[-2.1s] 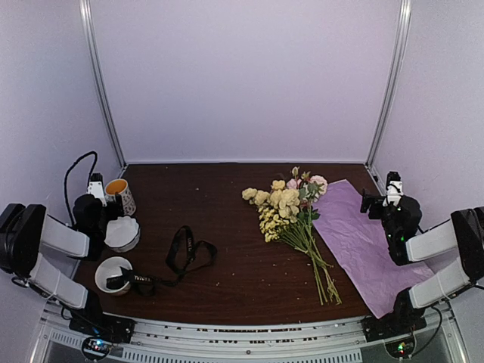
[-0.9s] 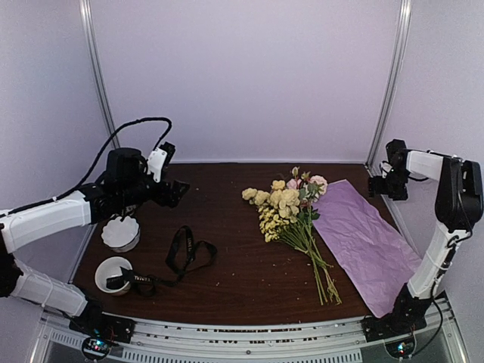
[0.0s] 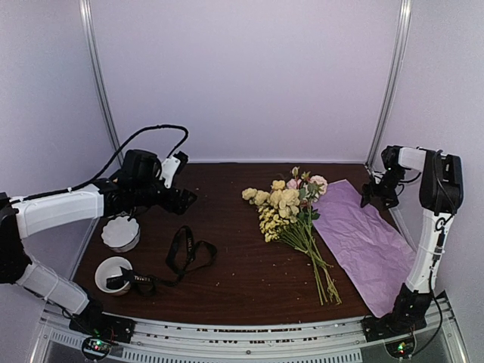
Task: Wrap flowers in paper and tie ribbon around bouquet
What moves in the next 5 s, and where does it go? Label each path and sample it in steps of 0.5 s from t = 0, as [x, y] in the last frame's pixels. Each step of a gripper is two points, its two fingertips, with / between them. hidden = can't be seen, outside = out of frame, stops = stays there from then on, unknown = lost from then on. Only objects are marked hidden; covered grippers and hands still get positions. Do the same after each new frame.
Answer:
pink and purple wrapping paper: [369, 246] [369, 245] [368, 244] [375, 202] [364, 167] [272, 221] [253, 261] [251, 260] [242, 254] [211, 232] [193, 227]
robot's left gripper: [176, 186]/[196, 198] [178, 187]/[198, 200] [178, 188]/[197, 201] [174, 181]/[193, 193] [155, 152]/[176, 162] [151, 203]/[168, 198] [159, 209]/[172, 200] [156, 212]/[168, 201] [166, 219]/[166, 219] [130, 156]/[130, 156] [130, 162]/[130, 162]
robot's right gripper: [362, 205]/[382, 209] [360, 212]/[378, 215] [362, 216]/[362, 216] [389, 142]/[389, 142] [281, 113]/[281, 113] [183, 217]/[183, 217] [172, 239]/[172, 239] [170, 247]/[170, 247] [164, 255]/[165, 255] [243, 181]/[259, 172] [294, 241]/[321, 227]

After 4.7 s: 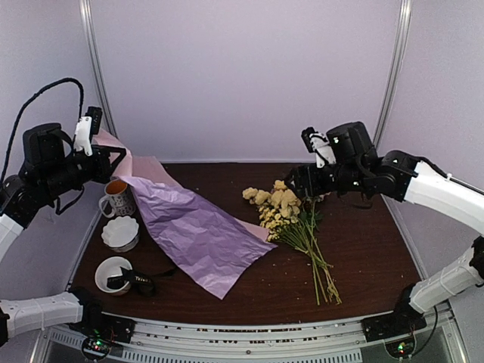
pink and purple wrapping paper: [191, 222] [194, 230] [195, 233] [196, 233] [196, 234] [200, 236] [204, 238] [205, 242] [206, 243] [209, 243] [220, 237]
cream flower stem: [284, 214] [284, 214] [284, 212] [312, 202] [340, 198] [345, 198] stops
small yellow flower bunch: [286, 234] [286, 234] [290, 230] [315, 218] [342, 214] [348, 214] stops
leafy pink rose stem: [306, 219] [306, 219] [306, 219] [329, 212] [354, 208] stops
pink double-bloom flower stem: [310, 212] [310, 212] [310, 211] [334, 207] [362, 206] [367, 206] stops
pale peach flower stem: [319, 213] [319, 213] [319, 212] [340, 212] [368, 212] [374, 213] stops
robot's left gripper: [125, 151]/[125, 151] [129, 166]/[130, 166] [131, 167]/[131, 167] [131, 167]/[131, 167] [133, 170]/[133, 170] [140, 173]/[140, 173] [143, 192]/[143, 192] [145, 205]/[145, 205] stops
robot's right gripper: [283, 182]/[308, 177] [300, 247]/[326, 233] [299, 247]/[312, 242] [326, 231]/[328, 231] [357, 231]/[360, 231] [332, 207]/[355, 203] [273, 231]/[290, 228] [266, 244]/[280, 244] [277, 239]/[293, 240] [274, 243]/[289, 250] [256, 241]/[268, 250]

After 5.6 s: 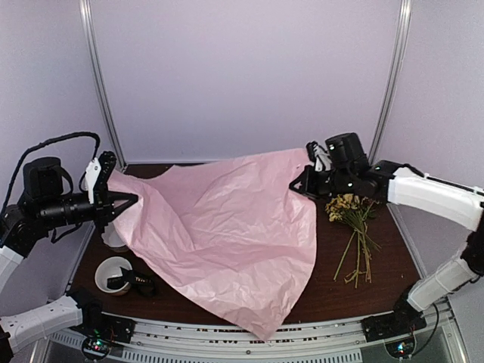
pink and purple wrapping paper: [233, 230] [261, 194] [247, 233] [252, 238] [256, 241] stops
cream flower stem: [344, 199] [344, 199] [344, 199] [344, 199] [344, 199] [344, 199] [344, 199] [344, 199] [344, 199] [351, 179] [361, 151]
robot's left gripper: [138, 197]/[138, 197] [158, 179]/[158, 179] [168, 199]/[168, 199] [182, 192]/[182, 192] [182, 197]/[182, 197] [172, 203]/[184, 205] [141, 179]/[162, 180] [156, 178]/[178, 186] [162, 187]/[182, 195] stops
robot's right gripper: [291, 186]/[291, 186] [338, 204]/[338, 204] [328, 238]/[329, 238] [337, 238]/[347, 243] [331, 216]/[347, 219] [314, 250]/[330, 247] [341, 217]/[352, 216] [355, 216]/[367, 216] [357, 217]/[363, 216] [369, 207]/[369, 207] [390, 172]/[391, 172]

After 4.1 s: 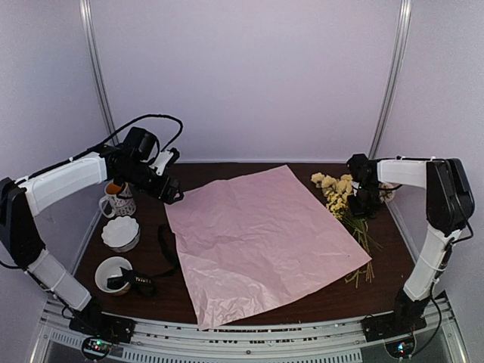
cream flower stem: [344, 199] [354, 171] [364, 144] [279, 174] [247, 189] [246, 201] stops
small yellow flower bunch: [347, 213] [347, 213] [347, 213] [347, 213] [347, 213] [347, 213] [347, 213] [347, 213] [354, 199] [358, 168] [305, 150]
robot's right gripper: [360, 216]/[361, 216] [376, 198]/[376, 197] [373, 166]/[373, 166] [260, 191]/[260, 191] [257, 188]/[271, 194] [345, 202]/[358, 200] [362, 231]/[371, 227] [369, 245]/[379, 240] [375, 242]/[376, 241] [389, 200]/[390, 199] [284, 207]/[285, 208]

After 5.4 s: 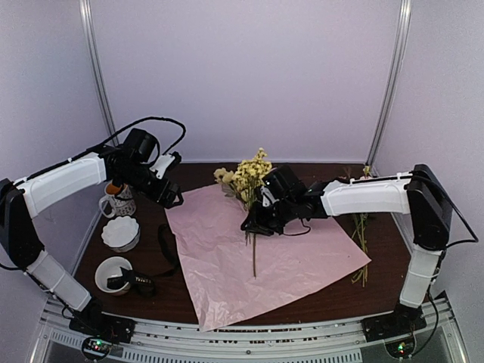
small yellow flower bunch: [252, 185] [248, 200] [244, 214] stops
leafy pink rose stem: [354, 213] [354, 213] [354, 213] [354, 213] [354, 213] [356, 203] [373, 140] [312, 113] [255, 126] [238, 124] [224, 176]
robot's left gripper: [163, 193]/[182, 203] [163, 193]/[182, 203] [163, 193]/[182, 203] [164, 195]/[185, 207] [165, 196]/[186, 208] [164, 197]/[185, 210] [166, 189]/[186, 203] [209, 170]/[218, 192] [243, 168]/[246, 180] [247, 177]/[247, 178] [232, 205]/[233, 204]
robot's right gripper: [242, 227]/[247, 229] [292, 199]/[308, 201] [350, 208]/[363, 207] [353, 215]/[362, 214] [350, 218]/[355, 217] [352, 221]/[353, 221] [379, 157]/[379, 157] [313, 138]/[314, 138] [246, 156]/[246, 156] [238, 156]/[242, 155] [284, 166]/[312, 170]

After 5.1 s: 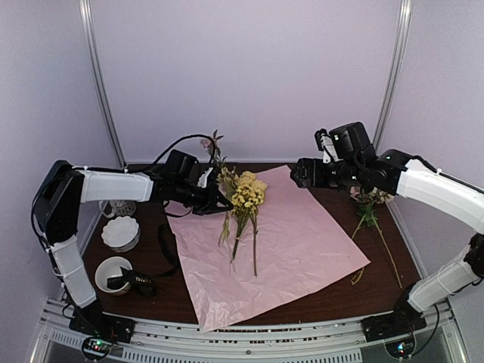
leafy pink rose stem: [222, 189] [228, 209] [231, 206] stops
pink double-bloom flower stem: [371, 212] [371, 212] [371, 211] [371, 210] [336, 203] [300, 195] [265, 188] [259, 212] [279, 214] stops
robot's left gripper: [232, 208]/[232, 208] [232, 219]/[241, 212] [221, 209]/[240, 204] [202, 196]/[226, 203] [199, 195]/[222, 205] [187, 176]/[211, 189] [164, 170]/[188, 183] [162, 169]/[186, 183] [163, 170]/[186, 184] [164, 174]/[188, 188] [164, 174]/[187, 188]
robot's right gripper: [293, 174]/[322, 176] [361, 201]/[390, 202] [366, 228]/[386, 225] [376, 234]/[381, 233] [390, 222]/[391, 222] [384, 187]/[385, 186] [256, 210]/[257, 210] [255, 204]/[268, 207] [358, 188]/[383, 191] [365, 214]/[382, 216] [361, 219]/[375, 221]

